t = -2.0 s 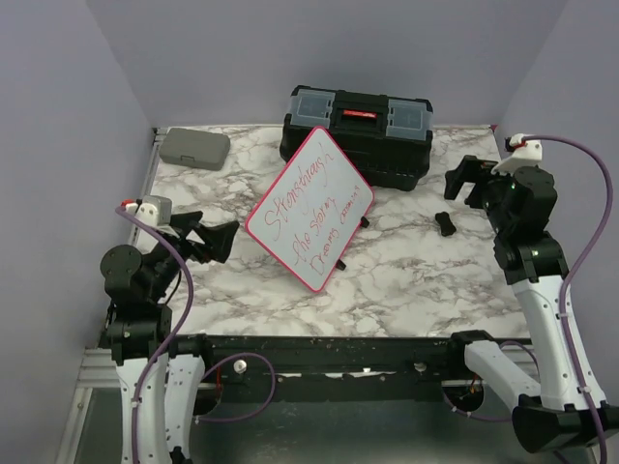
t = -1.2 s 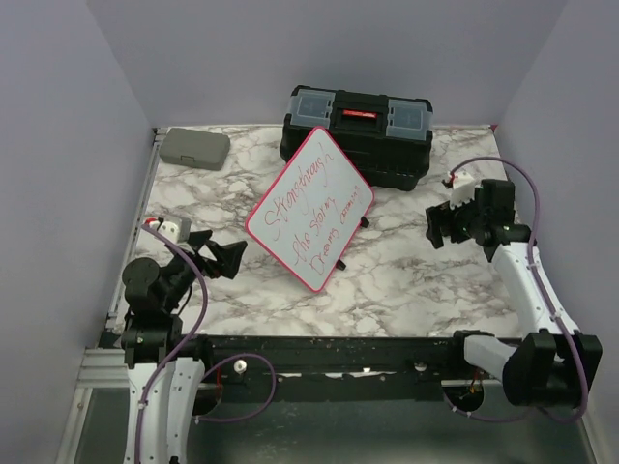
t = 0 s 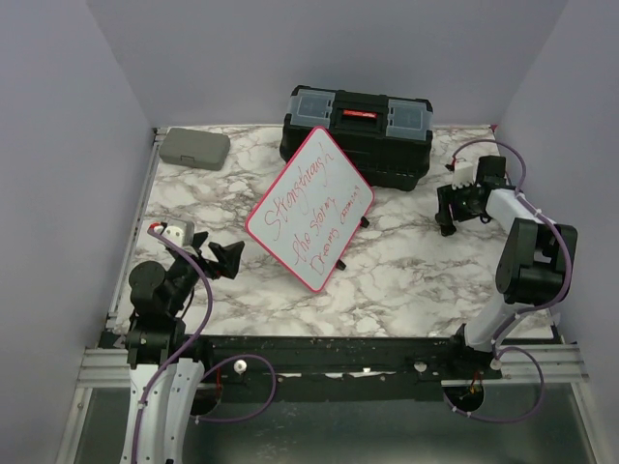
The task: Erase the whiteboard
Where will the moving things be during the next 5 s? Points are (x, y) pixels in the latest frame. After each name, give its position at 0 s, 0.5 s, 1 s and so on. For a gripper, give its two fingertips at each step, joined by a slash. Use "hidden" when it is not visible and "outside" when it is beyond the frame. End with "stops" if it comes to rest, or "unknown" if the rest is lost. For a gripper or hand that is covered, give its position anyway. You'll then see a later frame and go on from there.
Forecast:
green and black eraser: (445, 223) (445, 223) (426, 229) (426, 229) (426, 229) (426, 229) (427, 229) (414, 224) (404, 227) (397, 227) (397, 228)
robot's left gripper: (209, 232)/(242, 241) (208, 232)/(242, 241) (208, 232)/(241, 241) (208, 232)/(241, 241) (208, 232)/(241, 241) (208, 232)/(241, 241) (208, 232)/(241, 241) (208, 233)/(241, 239) (213, 227)/(244, 233) (225, 239)/(251, 244) (232, 248)/(252, 246)
robot's right gripper: (439, 219)/(455, 215) (435, 224)/(449, 222) (428, 222)/(440, 219) (425, 224)/(439, 222) (419, 232)/(433, 229) (420, 228)/(430, 226) (426, 227)/(427, 227) (414, 219)/(415, 219) (401, 228)/(401, 227) (395, 223)/(396, 222) (395, 225)/(395, 224)

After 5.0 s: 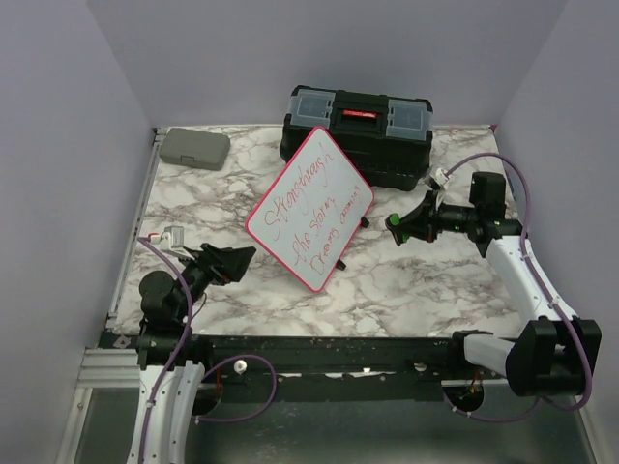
green and black eraser: (397, 228) (396, 231) (388, 235) (338, 229) (311, 217) (291, 218) (290, 219) (287, 221) (279, 219) (275, 222) (276, 230)
robot's left gripper: (232, 248)/(253, 246) (233, 251)/(253, 247) (238, 249)/(257, 246) (242, 238)/(260, 237) (243, 236)/(259, 235) (248, 233)/(258, 232) (255, 230)/(261, 229) (260, 227)/(262, 227) stops
robot's right gripper: (395, 225)/(395, 224) (394, 226)/(394, 226) (385, 232)/(385, 231) (337, 226)/(337, 225) (308, 214)/(308, 214) (288, 215)/(288, 214) (286, 217)/(287, 216) (285, 216)/(285, 215) (275, 222)/(275, 221) (271, 214)/(272, 213) (275, 225)/(275, 224)

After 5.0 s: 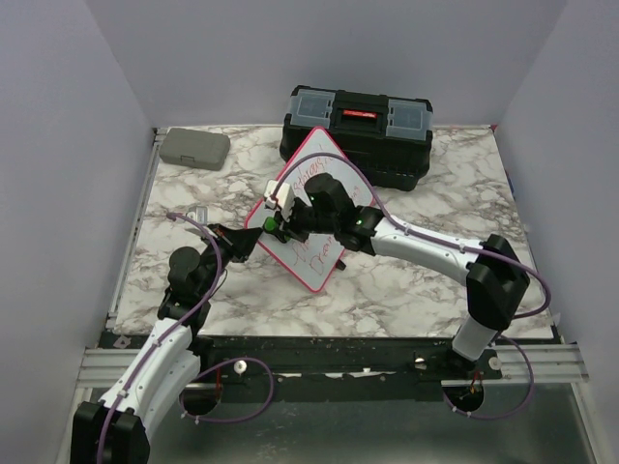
robot's right gripper: (275, 225)/(275, 224) (276, 218)/(276, 217) (278, 233)/(279, 232) (277, 222)/(277, 221) (275, 220)/(275, 219) (274, 227)/(274, 226) (273, 219)/(273, 218) (275, 223)/(275, 222) (276, 212)/(276, 212) (279, 237)/(279, 236) (279, 225)/(279, 225)

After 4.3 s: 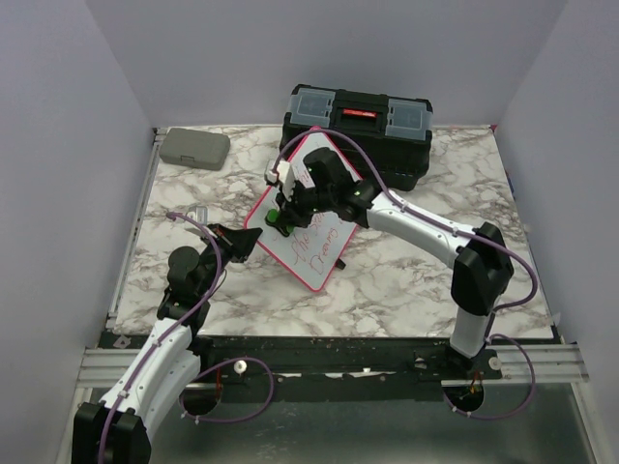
green and black eraser: (280, 222) (281, 229) (283, 235) (284, 242) (286, 239) (286, 240) (284, 238) (282, 231) (281, 234) (282, 224) (287, 226)
robot's right gripper: (276, 222)/(276, 221) (280, 233)/(280, 233) (281, 225)/(281, 224) (280, 240)/(281, 240) (283, 235)/(284, 234) (284, 234)/(285, 233) (282, 237)/(283, 236) (280, 221)/(280, 220) (279, 231)/(279, 230) (282, 219)/(282, 218) (285, 224)/(285, 223)

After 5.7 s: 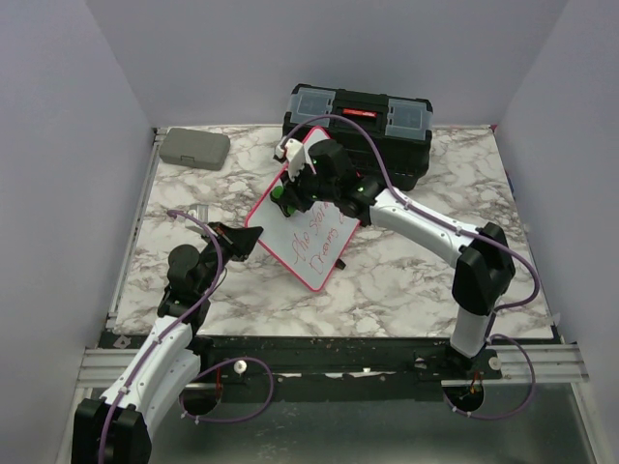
green and black eraser: (283, 201) (284, 206) (284, 212) (287, 220) (290, 223) (287, 212) (292, 222) (293, 223) (294, 223) (294, 225) (294, 232)
robot's right gripper: (282, 198)/(282, 197) (287, 220)/(287, 220) (283, 209)/(283, 208) (288, 223)/(288, 222) (287, 219)/(288, 218) (286, 212)/(286, 211) (287, 216)/(287, 215) (285, 201)/(286, 201) (286, 229)/(287, 229) (294, 221)/(294, 220) (292, 237)/(292, 236)

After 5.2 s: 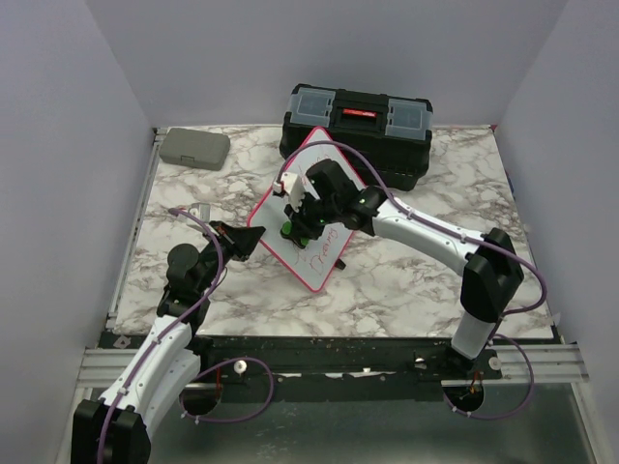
green and black eraser: (294, 235) (299, 220) (288, 219) (289, 220) (291, 224) (292, 219) (293, 213) (294, 208) (298, 216) (300, 218) (305, 218)
robot's right gripper: (293, 230)/(293, 230) (297, 220)/(297, 219) (288, 215)/(288, 214) (288, 217)/(288, 217) (290, 221)/(290, 220) (296, 197)/(296, 197) (290, 215)/(291, 214) (294, 203)/(294, 203) (297, 218)/(297, 217) (297, 201)/(297, 200) (301, 217)/(301, 217)

